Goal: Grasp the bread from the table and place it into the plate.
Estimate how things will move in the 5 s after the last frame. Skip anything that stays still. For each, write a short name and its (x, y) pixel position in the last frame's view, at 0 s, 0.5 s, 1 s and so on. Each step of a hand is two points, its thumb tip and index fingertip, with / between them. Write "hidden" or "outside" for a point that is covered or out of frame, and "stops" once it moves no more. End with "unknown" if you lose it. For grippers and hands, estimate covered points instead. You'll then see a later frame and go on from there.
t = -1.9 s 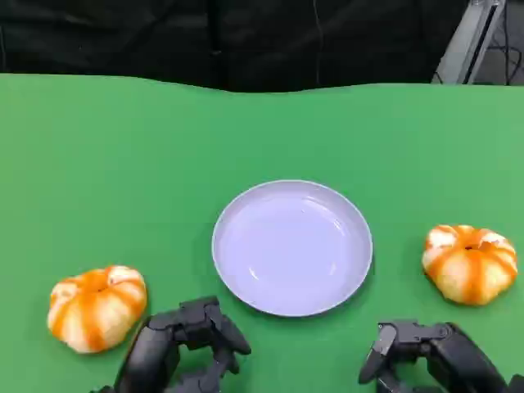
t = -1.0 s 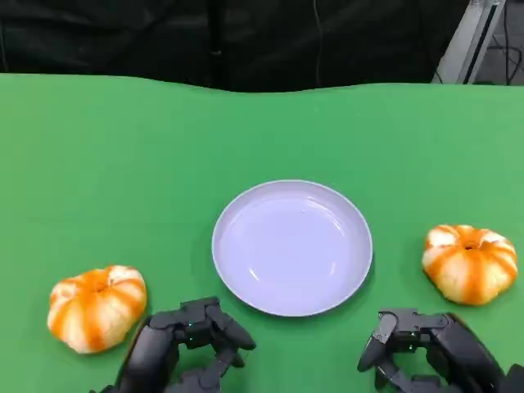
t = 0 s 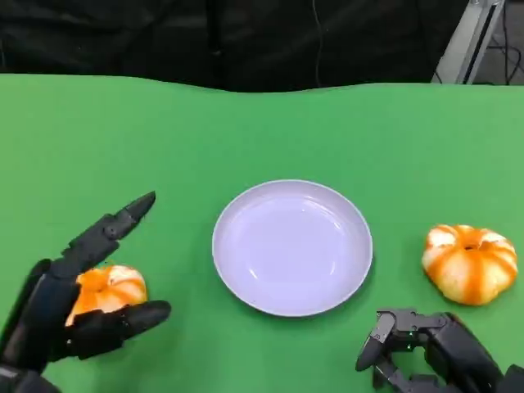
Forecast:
orange striped bread: (97, 308) (97, 308) (97, 308) (97, 305) (99, 298) (99, 297) (96, 300) (105, 300) (139, 266) (203, 229) (254, 214)
left robot hand: (169, 308)/(155, 193) (146, 321)/(132, 220) (122, 335)/(109, 247) (106, 336)/(115, 263) (106, 323)/(120, 261) (106, 321)/(122, 260) (106, 318)/(121, 267) (116, 319)/(123, 283) (152, 300)/(156, 251) (218, 269)/(219, 218) (267, 253)/(272, 205)
right robot hand: (376, 358)/(358, 369) (376, 359)/(358, 370) (377, 359)/(358, 371) (377, 359)/(359, 370) (377, 359)/(359, 370) (377, 359)/(359, 370) (377, 359)/(359, 371) (375, 359)/(357, 371) (375, 359)/(357, 371) (371, 361)/(352, 373) (367, 363)/(347, 374)

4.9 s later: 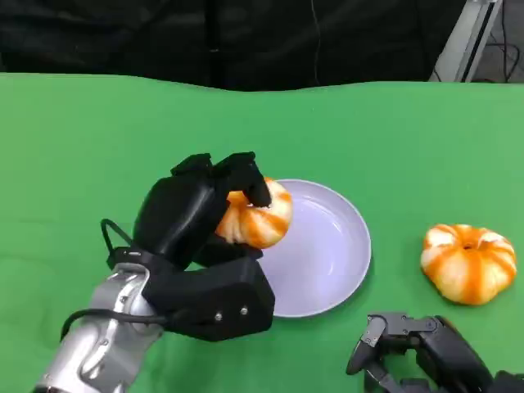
orange striped bread: (248, 214) (280, 218) (291, 230) (301, 244) (309, 264) stops
left robot hand: (262, 254)/(266, 205) (287, 251)/(298, 208) (301, 263)/(313, 206) (313, 266)/(326, 199) (315, 233)/(326, 172) (297, 215)/(298, 150) (269, 219)/(255, 164) (241, 223)/(212, 179) (236, 253)/(209, 210) (232, 283)/(205, 242) (230, 313)/(210, 270)

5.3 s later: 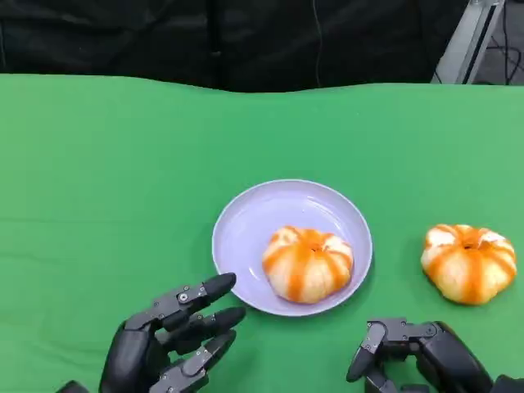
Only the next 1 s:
left robot hand: (235, 332)/(235, 277) (215, 338)/(250, 318) (202, 334)/(228, 339)

